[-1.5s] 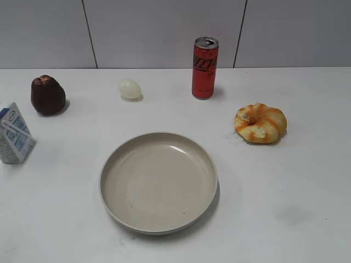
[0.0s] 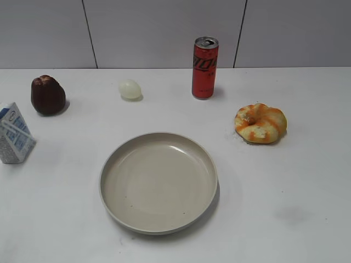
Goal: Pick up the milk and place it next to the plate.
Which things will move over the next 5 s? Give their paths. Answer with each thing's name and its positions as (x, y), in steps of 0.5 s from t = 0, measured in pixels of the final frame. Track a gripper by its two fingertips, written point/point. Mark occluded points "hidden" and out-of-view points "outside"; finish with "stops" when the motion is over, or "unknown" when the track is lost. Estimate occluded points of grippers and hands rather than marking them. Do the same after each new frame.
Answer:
blue and white milk carton: (14, 134) (14, 134) (14, 134) (14, 134) (14, 136) (25, 155) (36, 174) (52, 181) (70, 183) (80, 181) (80, 179)
robot's left gripper: outside outside outside outside/(19, 123) (1, 128)/(15, 128) (9, 128)/(24, 127) (32, 168)/(48, 169) (50, 166)/(66, 165) (66, 173)/(84, 172) (43, 155)/(82, 154) outside

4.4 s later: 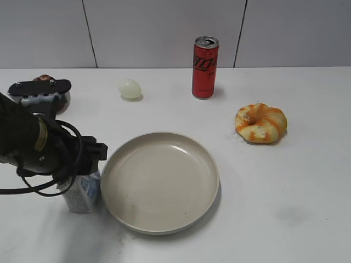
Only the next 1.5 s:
robot's left gripper: (55, 166)/(93, 166) outside/(22, 121) outside outside

